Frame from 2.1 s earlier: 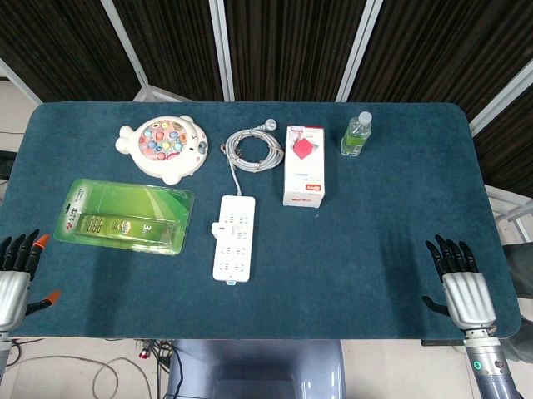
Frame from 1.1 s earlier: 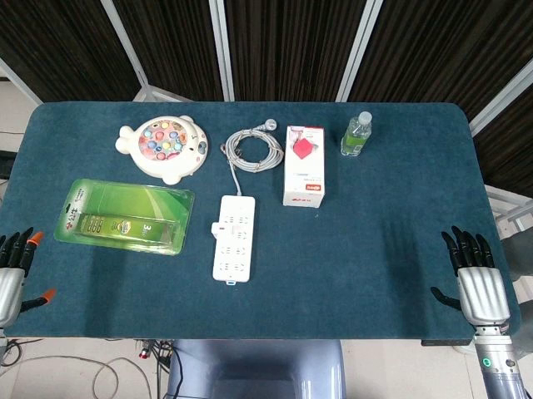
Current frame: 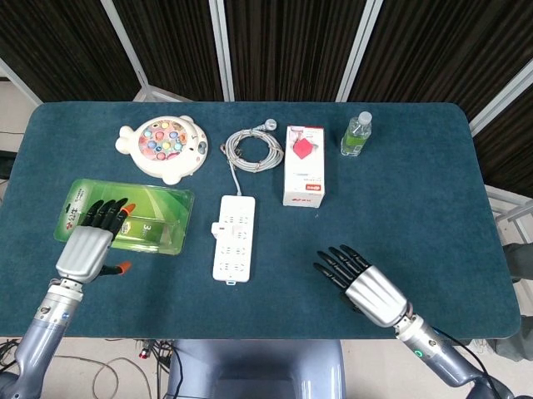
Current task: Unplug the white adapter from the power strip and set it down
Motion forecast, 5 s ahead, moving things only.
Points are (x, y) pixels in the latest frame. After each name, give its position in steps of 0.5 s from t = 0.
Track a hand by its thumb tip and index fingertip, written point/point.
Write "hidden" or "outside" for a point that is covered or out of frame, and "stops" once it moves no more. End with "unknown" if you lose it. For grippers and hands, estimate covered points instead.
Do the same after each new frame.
left robot hand: (129, 264)/(133, 205) (166, 247)/(180, 189) (183, 249)/(201, 192) (197, 249)/(217, 195) (207, 251)/(229, 198) (210, 253)/(234, 202) (217, 255)/(240, 208) (225, 253)/(243, 215) (227, 246)/(238, 220) (219, 243)/(229, 220) (222, 243)/(232, 221)
right robot hand: (341, 294)/(315, 265) (298, 304)/(271, 288) (270, 302)/(244, 287) (251, 300)/(223, 285) (240, 291)/(214, 276) (241, 292)/(218, 279) (243, 294)/(221, 282) stops

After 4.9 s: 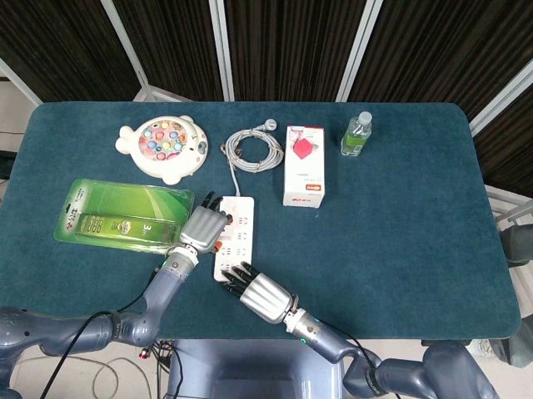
right robot hand: (245, 295)/(224, 283) (245, 296)/(224, 284) (245, 297)/(224, 286) (244, 298)/(223, 288) (245, 298)/(224, 288) (244, 299)/(223, 288) (243, 301)/(223, 289) (242, 301)/(222, 289) (242, 302)/(222, 291) (241, 305)/(222, 295) (240, 305)/(221, 296)

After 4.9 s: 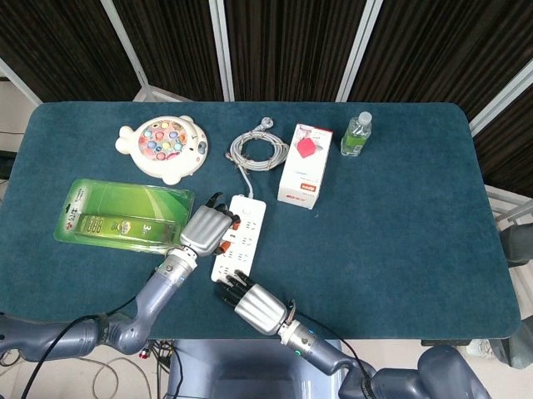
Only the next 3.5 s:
white adapter: (230, 235) (236, 235) (232, 221) (212, 214) (177, 219) (208, 220) stops
left robot hand: (229, 243)/(236, 227) (232, 243)/(239, 225) (229, 230)/(234, 212) (210, 223)/(214, 204) (170, 231)/(177, 191) (151, 236)/(153, 183) (109, 260)/(104, 203) (66, 284)/(54, 228)
right robot hand: (240, 305)/(222, 296) (239, 305)/(221, 296) (239, 304)/(221, 295) (247, 281)/(222, 258) (281, 250)/(263, 226) (329, 249)/(313, 208) (384, 260)/(384, 210) (426, 280)/(436, 228)

